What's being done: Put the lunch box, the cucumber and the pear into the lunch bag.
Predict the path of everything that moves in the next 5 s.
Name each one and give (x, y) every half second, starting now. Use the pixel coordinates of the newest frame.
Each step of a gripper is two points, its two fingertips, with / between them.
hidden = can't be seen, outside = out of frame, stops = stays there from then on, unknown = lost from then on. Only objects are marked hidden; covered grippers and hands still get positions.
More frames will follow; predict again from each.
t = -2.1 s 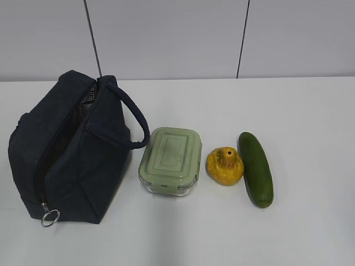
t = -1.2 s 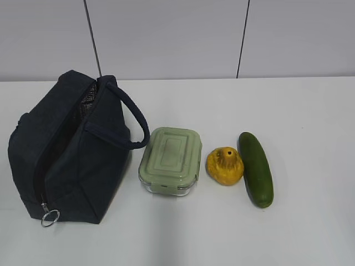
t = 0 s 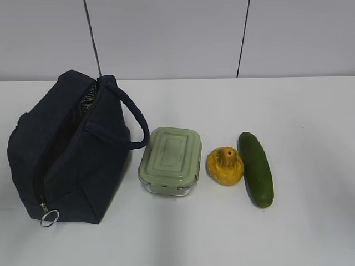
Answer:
green cucumber: (256, 170) (256, 170) (256, 170) (256, 170) (256, 170) (258, 164) (256, 152) (207, 99) (110, 69) (84, 90) (91, 131)
robot's left gripper: outside outside/(2, 149) (32, 158)/(41, 159) (39, 153)/(39, 153) (39, 153)/(39, 153) (38, 154)/(38, 154) (38, 154)/(38, 154) (38, 154)/(38, 154) (34, 147)/(34, 147) stops
robot's right gripper: outside (321, 119)/(346, 120) (278, 108)/(300, 110) (255, 112)/(277, 114) (242, 133)/(265, 136) (234, 148)/(256, 147) (239, 129)/(254, 127) (204, 63)/(219, 66) (93, 13)/(112, 19) (72, 42)/(90, 45) (67, 89)/(90, 83)

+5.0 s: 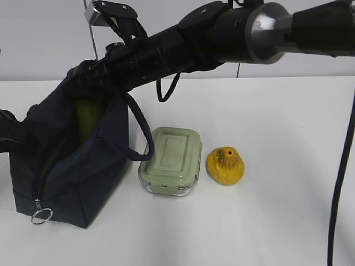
yellow pear: (225, 166) (225, 166) (225, 166) (225, 166) (225, 166) (221, 147) (172, 106) (71, 84) (86, 119) (100, 149) (94, 151)
robot's right gripper: (69, 87)/(90, 82) (78, 73)/(104, 66) (203, 115)/(226, 105) (217, 151)/(235, 142) (217, 157)/(231, 149) (223, 152)/(231, 147) (171, 71)/(180, 70) (78, 65)/(90, 63) (93, 120)/(102, 115) (93, 136)/(114, 125) (86, 90)/(111, 81)

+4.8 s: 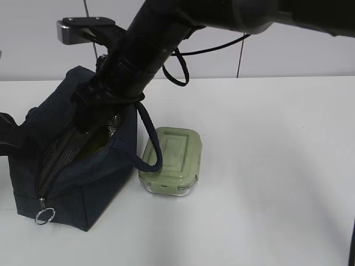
lunch box with green lid: (170, 161) (170, 161) (170, 161) (170, 161) (170, 161) (170, 161) (170, 161) (168, 161) (167, 161) (192, 138) (158, 100)
robot's right gripper: (80, 122)/(103, 111) (145, 96)/(168, 89) (192, 154)/(210, 159) (185, 138)/(202, 148) (183, 136)/(199, 149) (183, 142)/(199, 155) (181, 149)/(201, 163) (179, 154)/(195, 167) (179, 154)/(191, 163) (203, 131)/(214, 139) (204, 97)/(214, 107)

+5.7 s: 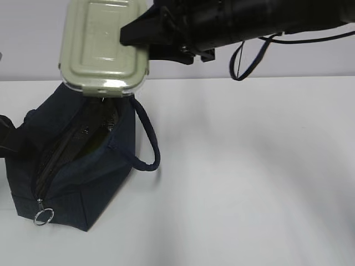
dark blue lunch bag: (73, 150) (76, 150) (80, 150) (79, 150) (76, 151) (75, 151) (74, 151) (89, 147) (109, 141) (129, 141) (148, 140)
lunch box with green lid: (104, 45) (103, 102) (112, 129) (95, 137) (73, 152) (68, 153) (67, 153) (79, 149) (97, 144) (118, 140) (137, 137)
green cucumber: hidden hidden hidden hidden hidden hidden hidden hidden (124, 149) (144, 147) (162, 145)
yellow pear: (94, 151) (94, 155) (93, 161) hidden (110, 153) (106, 153) (104, 153) hidden hidden hidden hidden
robot's left gripper: (30, 153)/(30, 153) (31, 153)/(31, 153) (32, 154)/(32, 154) (32, 154)/(32, 154) (32, 155)/(32, 155) (31, 155)/(31, 155) (31, 155)/(31, 155) (33, 157)/(33, 157) (61, 135)/(62, 135) (110, 134)/(110, 134) (111, 133)/(111, 133)
robot's right gripper: (122, 36)/(138, 49) (123, 109)/(138, 113) (132, 132)/(148, 134) (92, 121)/(109, 124) (70, 131)/(95, 134) (87, 88)/(114, 91) (115, 111)/(138, 110) (132, 120)/(132, 120) (171, 114)/(171, 114) (198, 120)/(198, 120) (196, 118)/(196, 118)

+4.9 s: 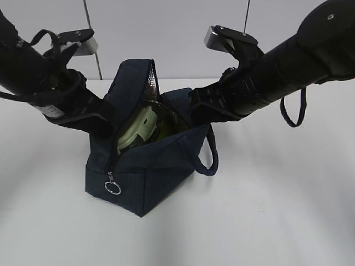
dark blue lunch bag: (146, 141) (154, 138) (152, 140) stops
lunch box with green lid: (136, 137) (143, 137) (144, 141) stops
green cucumber: (161, 146) (168, 144) (169, 147) stops
robot's left gripper: (111, 133)/(111, 133) (116, 129)/(116, 129) (109, 120)/(123, 122) (83, 104)/(100, 106) (66, 99)/(84, 102) (66, 106)/(84, 109) (69, 110)/(83, 113) stops
robot's right gripper: (196, 118)/(196, 118) (203, 114)/(203, 114) (191, 111)/(209, 109) (208, 102)/(228, 98) (182, 198)/(193, 182) (170, 224)/(179, 211) (173, 218)/(184, 212) (174, 215)/(186, 212) (197, 224)/(209, 220) (196, 223)/(207, 212) (155, 215)/(166, 202)

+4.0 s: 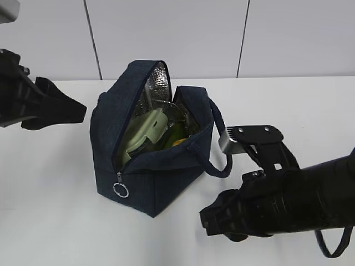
robot's left gripper: (70, 111)/(82, 114) (70, 111)/(82, 114) (70, 111)/(82, 114) (70, 111)/(82, 114) (70, 112)/(82, 114) (70, 112)/(82, 114) (70, 112)/(82, 114) (70, 112)/(82, 114) (70, 113)/(82, 116) (70, 118)/(82, 121) (71, 129)/(81, 134)
robot's right gripper: (201, 223)/(213, 219) (192, 223)/(203, 211) (155, 218)/(166, 205) (133, 217)/(148, 201) (118, 214)/(133, 199) (116, 205)/(131, 192) (117, 202)/(126, 194) (122, 198)/(122, 198) (123, 192)/(123, 192) (124, 174)/(124, 174) (114, 153)/(114, 153)

